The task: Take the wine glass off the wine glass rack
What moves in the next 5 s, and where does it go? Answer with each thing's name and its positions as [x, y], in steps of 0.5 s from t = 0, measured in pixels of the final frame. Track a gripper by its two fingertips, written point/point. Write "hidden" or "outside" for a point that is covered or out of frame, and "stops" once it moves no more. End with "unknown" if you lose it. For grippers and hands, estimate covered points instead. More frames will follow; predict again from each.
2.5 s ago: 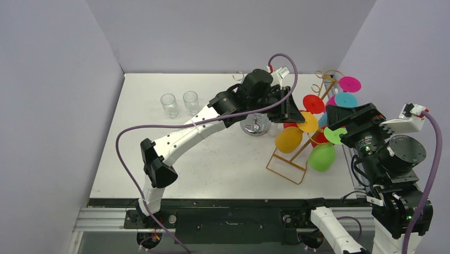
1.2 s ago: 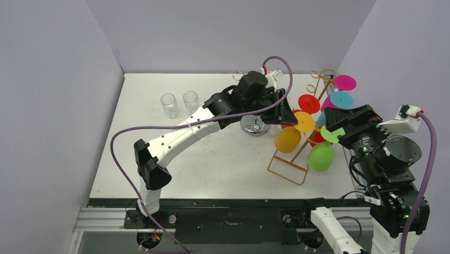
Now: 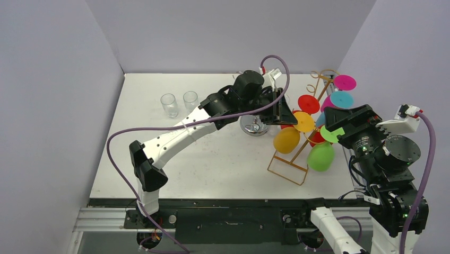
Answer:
orange wine glass: [292, 134] [292, 134] [291, 134] [290, 130] [290, 126] [289, 122] [283, 117] [277, 112] [272, 107] [267, 100] [263, 94]
robot's left gripper: [293, 123]/[296, 122] [295, 124]/[297, 124] [296, 125]/[297, 125] [297, 123]/[297, 123] [292, 116]/[292, 116] [290, 114]/[290, 114] [287, 116]/[287, 116] [279, 105]/[279, 105] [271, 101]/[271, 101] [267, 100]/[267, 100] [260, 99]/[264, 95]
robot's right gripper: [327, 106]/[340, 119] [327, 106]/[340, 119] [327, 106]/[340, 119] [327, 106]/[340, 118] [326, 106]/[339, 119] [326, 106]/[339, 118] [325, 105]/[338, 118] [313, 103]/[326, 114] [286, 96]/[295, 103] [278, 94]/[280, 97] [272, 88]/[272, 88]

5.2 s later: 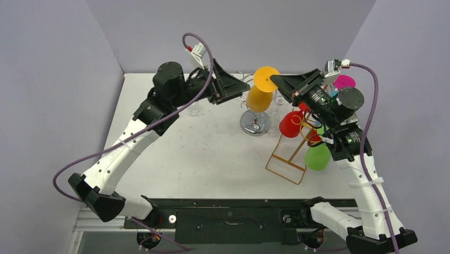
orange wine glass: [261, 91] [253, 84] [244, 77] [227, 73] [196, 75] [165, 85] [139, 112] [144, 112] [149, 112] stops
robot's left gripper: [242, 92]/[249, 86] [222, 87]/[227, 84] [227, 79]/[226, 81] [225, 79]/[225, 79] [211, 77]/[211, 77] [163, 83]/[163, 83] [146, 106]/[146, 106] [154, 110]/[154, 110] [156, 107]/[156, 107] [147, 104]/[152, 101] [143, 98]/[152, 94]
robot's right gripper: [272, 77]/[272, 77] [276, 59]/[276, 59] [270, 58]/[270, 58] [272, 58]/[272, 58] [267, 65]/[261, 79] [272, 70]/[281, 82] [268, 84]/[283, 94] stops

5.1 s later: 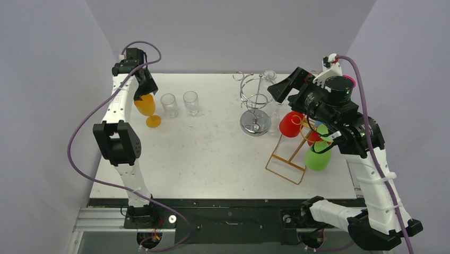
robot's left gripper: [143, 99]/[152, 94] [140, 84]/[151, 78] [176, 81]/[189, 78] [215, 91]/[227, 90] [236, 91]/[247, 89] stops
robot's right gripper: [270, 88]/[286, 97] [285, 91]/[301, 101] [311, 97]/[325, 109] [311, 103]/[320, 112] [308, 104]/[315, 113] [312, 102]/[315, 110] [311, 103]/[313, 107] [311, 104]/[312, 106] [311, 101]/[311, 101] [309, 101]/[309, 101] [307, 96]/[307, 96]

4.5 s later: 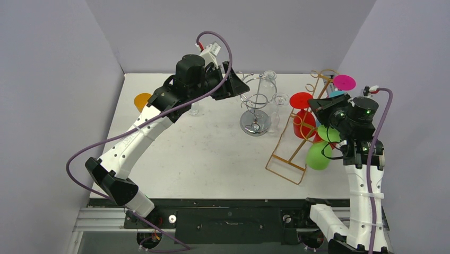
red wine glass: [304, 117] [299, 112] [293, 106] [281, 94] [277, 86] [268, 75] [258, 68] [251, 68] [246, 71] [230, 76] [191, 91]
robot's left gripper: [238, 90]/[248, 88] [238, 90]/[248, 88] [238, 93]/[248, 90] [233, 90]/[242, 87] [234, 90]/[241, 86] [237, 89]/[243, 84] [239, 80]/[238, 76] [236, 75]/[232, 73] [232, 74]/[232, 74] [224, 73]/[224, 73] [192, 93]/[192, 93]
robot's right gripper: [309, 101]/[309, 101] [307, 96]/[307, 96] [303, 91]/[303, 91] [293, 80]/[293, 80] [294, 70]/[294, 70] [291, 61]/[291, 61] [282, 56]/[282, 56] [282, 54]/[282, 54] [282, 58]/[282, 58] [292, 50]/[288, 67] [286, 65]/[296, 78]

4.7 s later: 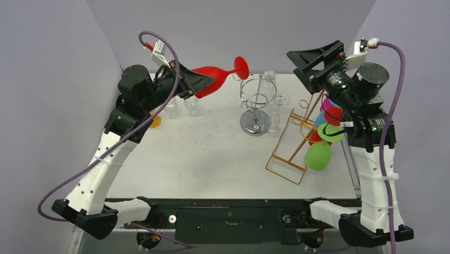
red wine glass: [217, 79] [168, 102] [137, 120] [134, 127] stops
robot's left gripper: [213, 78]/[213, 78] [169, 102]/[169, 102] [140, 118]/[140, 118] [139, 124]/[139, 124] [142, 125]/[142, 125] [137, 126]/[143, 123] [129, 119]/[142, 112] [141, 102]/[159, 95] [176, 105]/[197, 103] [190, 109]/[210, 108] [193, 110]/[213, 110]
robot's right gripper: [290, 53]/[294, 68] [287, 70]/[300, 82] [287, 74]/[301, 84] [285, 75]/[299, 85] [286, 76]/[300, 86] [286, 76]/[300, 86] [291, 76]/[306, 86] [325, 93]/[342, 107] [345, 116]/[366, 136] [345, 113]/[364, 133] [337, 114]/[350, 133]

